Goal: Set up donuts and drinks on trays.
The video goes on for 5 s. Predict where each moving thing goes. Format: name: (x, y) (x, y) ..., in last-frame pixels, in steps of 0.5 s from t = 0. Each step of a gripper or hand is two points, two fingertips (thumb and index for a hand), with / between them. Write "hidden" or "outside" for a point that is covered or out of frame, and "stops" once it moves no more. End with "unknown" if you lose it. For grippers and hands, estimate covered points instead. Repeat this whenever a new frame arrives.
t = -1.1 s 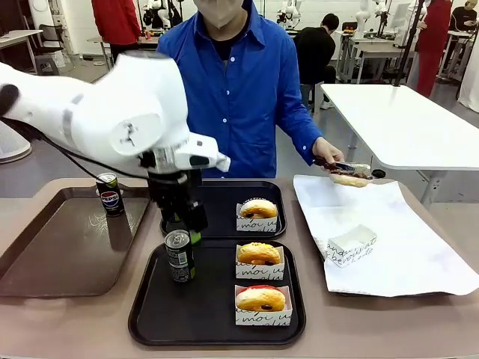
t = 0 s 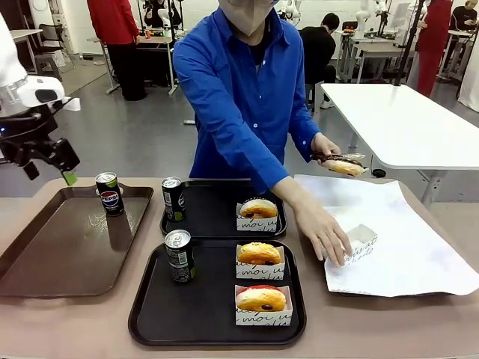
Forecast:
golden glazed donut: (344, 167) (308, 154) (272, 141) (236, 133) (217, 145) (233, 160) (255, 183) (259, 188) stops
white paper box with lettering: (352, 246) (304, 216) (256, 186) (217, 161) (217, 160) (234, 168) (257, 189) (260, 194) stops
metal tongs: (338, 159) (312, 148) (286, 137) (261, 130) (249, 134) (283, 133) (312, 132) (305, 132) (299, 131) (295, 130) (290, 129)
hand on the left: (342, 239)/(351, 254) (294, 206)/(299, 221) (245, 174)/(247, 187) (206, 147)/(205, 159) (203, 146)/(202, 157) (219, 155)/(220, 165) (241, 179)/(243, 190) (199, 165)/(198, 176) outside outside outside
hand on the right: (339, 155)/(329, 159) (316, 146)/(309, 153) (293, 137)/(289, 146) (269, 131)/(269, 141) (256, 136)/(259, 142) (284, 134)/(290, 143) (306, 131)/(310, 143) (299, 134)/(301, 143) (294, 135)/(296, 143) (290, 135)/(292, 143) (286, 135)/(289, 143)
robot's left gripper: (73, 182)/(39, 177) (76, 181)/(42, 175) (75, 181)/(41, 176) outside outside outside outside stops

